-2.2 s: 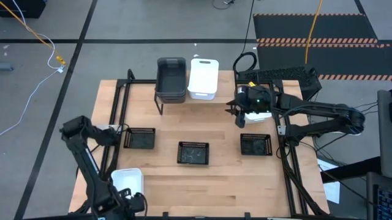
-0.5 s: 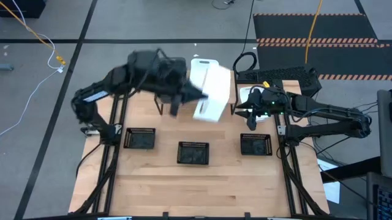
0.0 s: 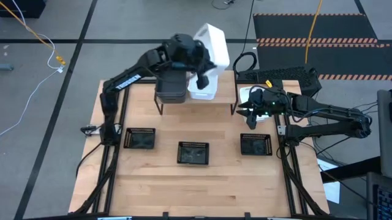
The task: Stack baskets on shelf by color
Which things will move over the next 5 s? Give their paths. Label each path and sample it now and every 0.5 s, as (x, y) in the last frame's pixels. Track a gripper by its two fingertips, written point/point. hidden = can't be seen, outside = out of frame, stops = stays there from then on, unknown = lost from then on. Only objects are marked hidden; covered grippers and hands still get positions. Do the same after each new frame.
white plastic basket: (210, 49) (202, 61) (202, 64) (203, 67) (203, 70) (203, 73) (202, 76) stops
white plastic basket: (254, 105) (254, 105) (254, 105) (254, 105) (254, 105) (254, 105) (254, 105) (254, 105) (254, 105) (254, 105) (266, 100)
robot's left gripper: (216, 66)/(216, 66) (207, 80)/(207, 80) (206, 83)/(206, 83) (206, 79)/(207, 86) (197, 86)/(197, 93) (201, 88)/(201, 92) (207, 86)/(207, 86) (205, 83)/(205, 89) (200, 78)/(202, 89) (189, 69)/(192, 78) (175, 66)/(179, 75)
robot's right gripper: (236, 111)/(238, 106) (237, 108)/(239, 104) (236, 106)/(238, 103) (237, 107)/(239, 104) (225, 89)/(228, 86) (217, 81)/(220, 78) (218, 83)/(221, 80) (237, 90)/(240, 86) (258, 124)/(260, 117) (260, 122)/(262, 116) (272, 123)/(272, 123)

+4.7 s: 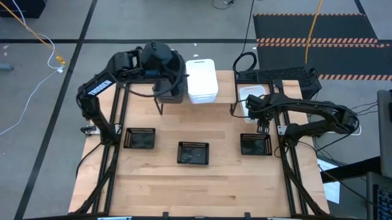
white plastic basket: (254, 105) (274, 97) (241, 57) (205, 66) (203, 73) (202, 77) (201, 77) stops
robot's left gripper: (186, 66)/(189, 75) (170, 67)/(173, 74) (166, 68)/(170, 74) (161, 78)/(165, 84) (162, 80)/(165, 87) (162, 83)/(166, 90) (162, 83)/(165, 90) (159, 76)/(163, 82) (153, 102)/(156, 108) (160, 135)/(165, 137) (151, 137)/(157, 138)
robot's right gripper: (261, 123)/(262, 118) (273, 117)/(273, 117) (240, 82)/(240, 82) (213, 91)/(213, 91) (211, 92)/(211, 89) (216, 96)/(217, 89) (212, 106)/(214, 102) (208, 104)/(209, 99) (227, 95)/(228, 91) (227, 100)/(229, 96) (227, 102)/(229, 98)

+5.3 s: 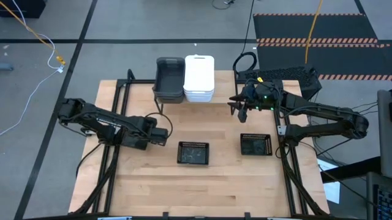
black mesh basket: (135, 137) (135, 137) (135, 137) (136, 137) (160, 149) (189, 143) (219, 133) (228, 100) (229, 76) (225, 80) (224, 85)
robot's left gripper: (149, 137)/(154, 138) (148, 140)/(153, 141) (148, 138)/(154, 141) (147, 143)/(150, 145) (162, 153)/(163, 153) (184, 142)/(184, 142) (212, 140)/(212, 140) (234, 102)/(234, 102) (231, 91)/(231, 92) (227, 90)/(227, 91) (227, 85)/(229, 94)
robot's right gripper: (227, 102)/(229, 98) (227, 103)/(229, 99) (227, 103)/(229, 99) (227, 103)/(228, 99) (228, 102)/(229, 99) (242, 99)/(243, 98) (254, 102)/(255, 101) (254, 100)/(256, 100) (254, 101)/(255, 100) (254, 101)/(256, 100) (251, 95)/(252, 94)

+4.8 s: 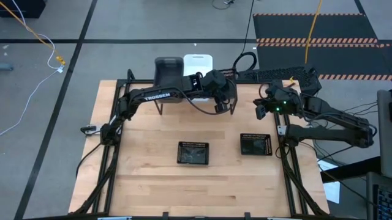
black mesh basket: (193, 153) (193, 153) (193, 153) (193, 153) (191, 152) (195, 153) (215, 150) (228, 135) (241, 117) (239, 82) (230, 80)
robot's left gripper: (226, 88)/(228, 94) (230, 80)/(233, 91) (189, 113)/(189, 121) (174, 146)/(170, 148) (183, 149)/(178, 151) (183, 148)/(178, 150) (195, 154)/(195, 154) (224, 108)/(224, 108) (228, 98)/(228, 98) (224, 85)/(224, 85) (220, 80)/(220, 80)
robot's right gripper: (253, 101)/(254, 100) (242, 86)/(243, 85) (238, 87)/(239, 86) (242, 90)/(243, 89) (242, 98)/(243, 97) (241, 100)/(242, 99) (241, 98)/(242, 97) (245, 96)/(246, 95) (259, 85)/(261, 84) (276, 78)/(277, 77) (275, 78)/(277, 78)

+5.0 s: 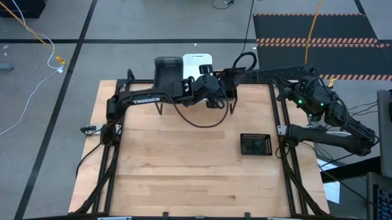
black mesh basket: (230, 80) (229, 79) (226, 81) (224, 83) (222, 84) (222, 87) stops
robot's left gripper: (220, 80)/(220, 80) (220, 85)/(221, 87) (224, 87)/(225, 97) (217, 76)/(219, 86) (214, 80)/(217, 91) (209, 85)/(213, 95) (226, 111)/(225, 122) (244, 147)/(237, 154) (244, 146)/(237, 152) (245, 146)/(239, 151) (242, 148)/(241, 149)
robot's right gripper: (275, 78)/(277, 78) (273, 79)/(274, 79) (254, 84)/(255, 83) (235, 78)/(236, 78) (235, 77)/(235, 77) (237, 76)/(237, 76) (249, 76)/(249, 75) (264, 82)/(263, 81) (259, 85)/(258, 85) stops

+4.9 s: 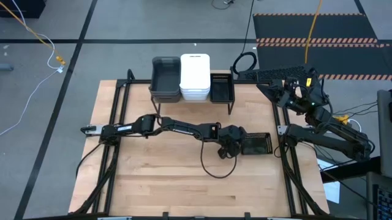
black mesh basket: (256, 144) (245, 119) (233, 95) (224, 76) (223, 78) (222, 81) (222, 82) stops
robot's left gripper: (245, 146)/(241, 150) (242, 145)/(242, 146) (238, 98)/(238, 98) (227, 88)/(227, 89) (223, 86)/(224, 93) (224, 86)/(225, 94) (225, 88)/(226, 97) (223, 88)/(224, 96) (204, 67)/(207, 74) (190, 94)/(190, 94) (164, 109)/(164, 109)
robot's right gripper: (257, 85)/(256, 85) (259, 83)/(258, 83) (286, 74)/(285, 72) (270, 77)/(269, 76) (259, 79)/(258, 78) (234, 87)/(234, 87) (231, 94)/(231, 93) (236, 88)/(237, 87) (242, 85)/(243, 84) (247, 102)/(247, 102) (249, 112)/(249, 112)

